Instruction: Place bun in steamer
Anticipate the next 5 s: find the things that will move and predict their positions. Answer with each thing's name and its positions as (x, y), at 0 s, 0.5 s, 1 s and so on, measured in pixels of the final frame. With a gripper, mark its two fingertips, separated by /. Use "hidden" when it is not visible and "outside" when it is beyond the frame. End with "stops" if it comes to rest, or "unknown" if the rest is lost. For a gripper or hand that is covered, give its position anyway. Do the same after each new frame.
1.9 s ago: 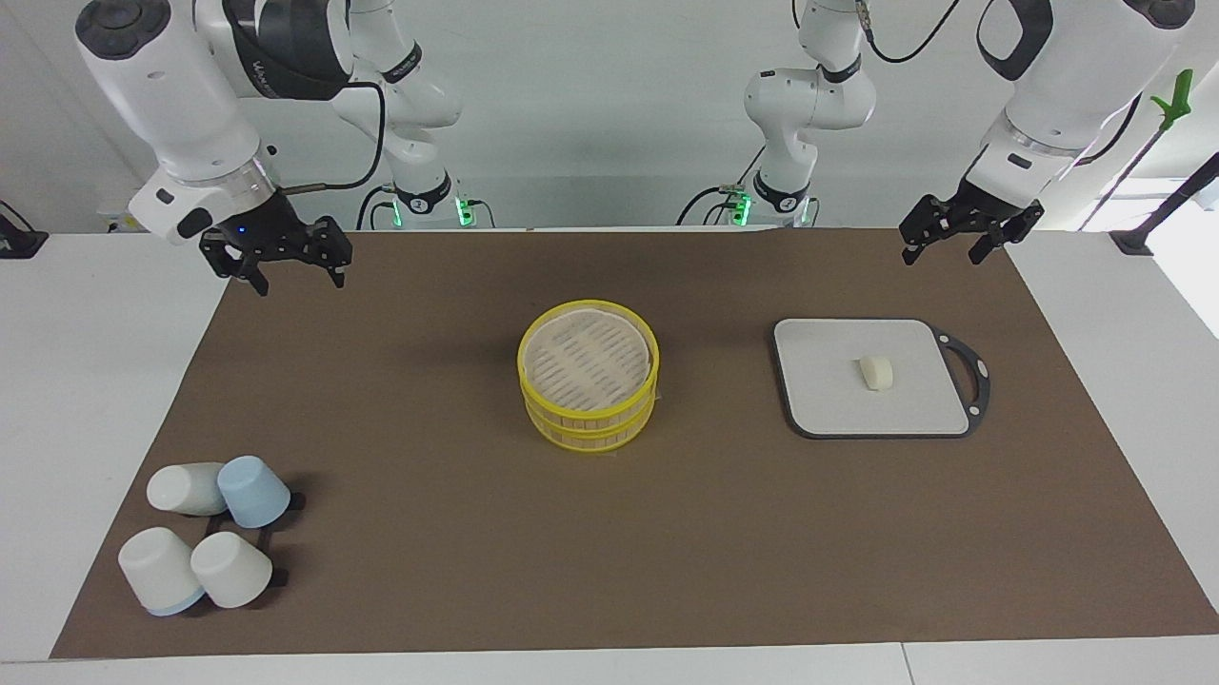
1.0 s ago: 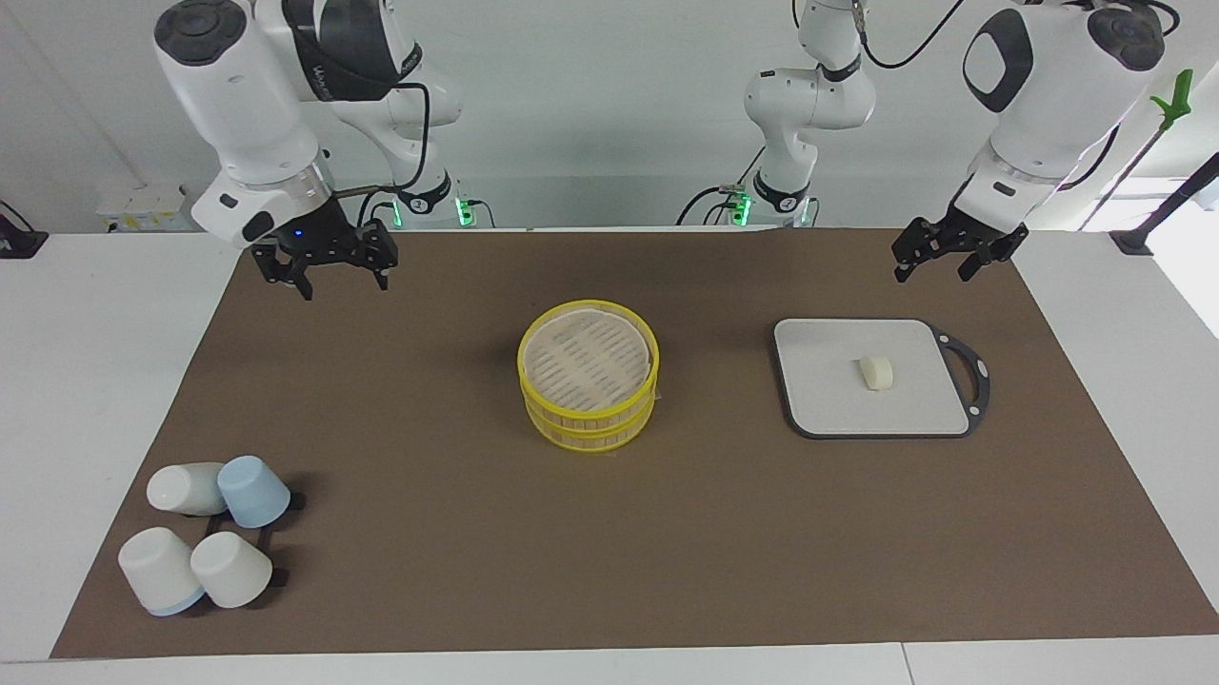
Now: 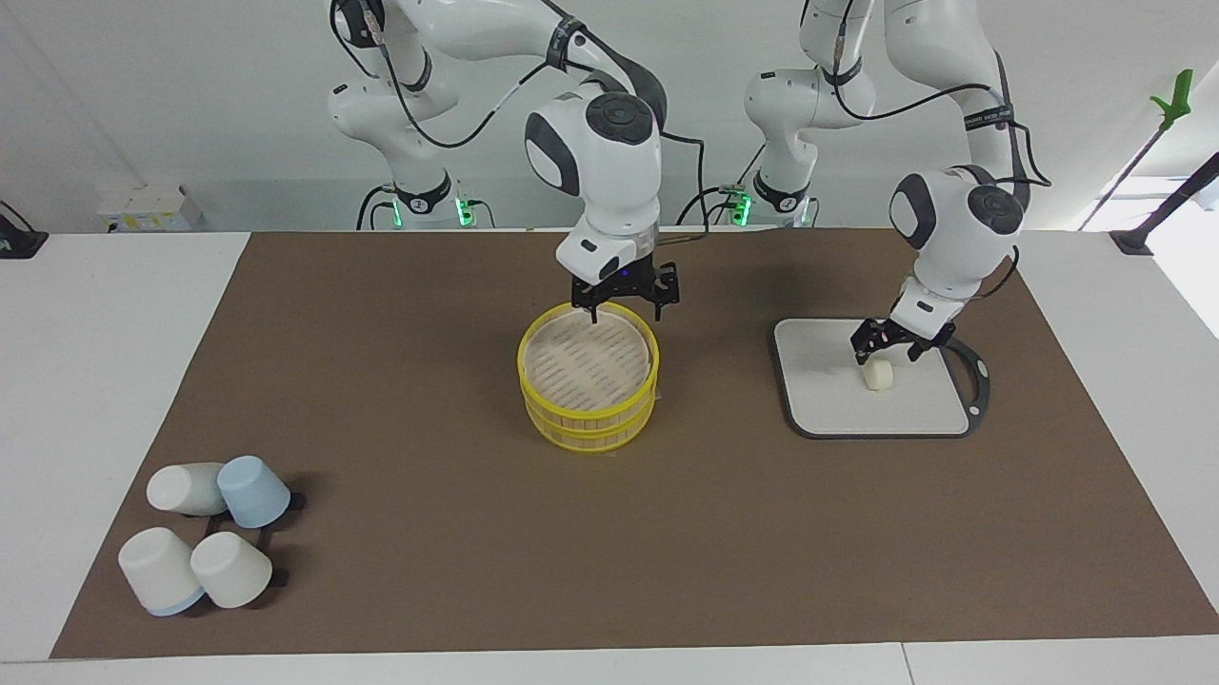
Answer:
yellow-rimmed steamer lid: (589, 363) (589, 363) (589, 363) (588, 364) (570, 373) (464, 421) (374, 452) (329, 460) (327, 459) (331, 458) (407, 431)
small white bun: (876, 373) (876, 373) (876, 373) (881, 374) (887, 367) (857, 357) (755, 352) (640, 366) (621, 377) (608, 384) (608, 384)
robot's left gripper: (864, 363)/(912, 359) (853, 371)/(899, 367) (855, 372)/(896, 368) (867, 374)/(881, 372) (882, 364)/(897, 363) (883, 349)/(899, 346) (732, 345)/(748, 342) (623, 370)/(638, 369) (598, 388)/(614, 386) (582, 383)/(623, 378) (664, 335)/(714, 322)
robot's right gripper: (599, 321)/(656, 319) (628, 347)/(683, 346) (625, 352)/(677, 352) (631, 363)/(674, 363) (651, 366)/(657, 366) (571, 404)/(577, 404) (438, 435)/(444, 434) (412, 438)/(418, 437) (410, 438)/(416, 437) (414, 437)/(420, 437) (468, 424)/(474, 423)

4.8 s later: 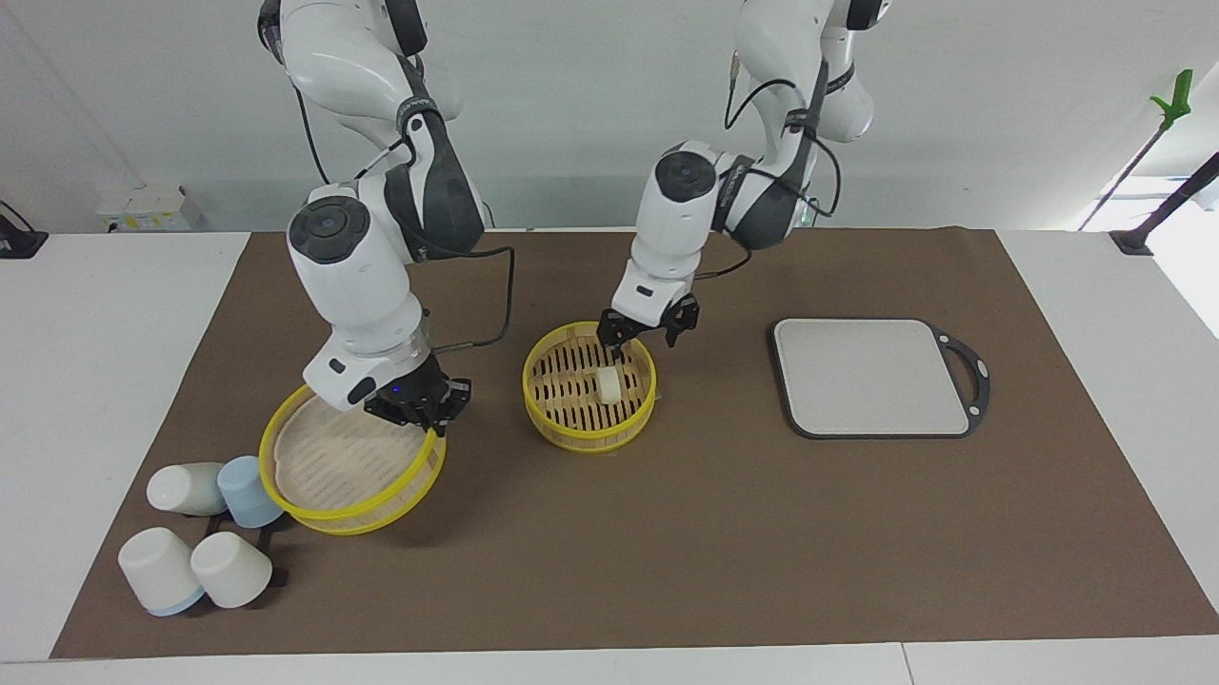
yellow-rimmed steamer lid: (352, 455) (521, 381) (585, 360) stops
robot's left gripper: (621, 356)/(671, 344) (764, 310)/(816, 298) (894, 284)/(950, 274) (900, 262)/(958, 254) (899, 263)/(961, 259) (897, 271)/(958, 267) (907, 274)/(969, 271) (919, 259)/(981, 255) stops
robot's right gripper: (437, 432)/(443, 432) (592, 376)/(597, 377) (658, 358)/(664, 358) (659, 366)/(664, 366) (654, 369)/(659, 369) (642, 370)/(665, 371) (541, 382)/(604, 379) (402, 376)/(471, 366) (299, 314)/(372, 305) (289, 300)/(359, 295) (281, 295)/(350, 290)

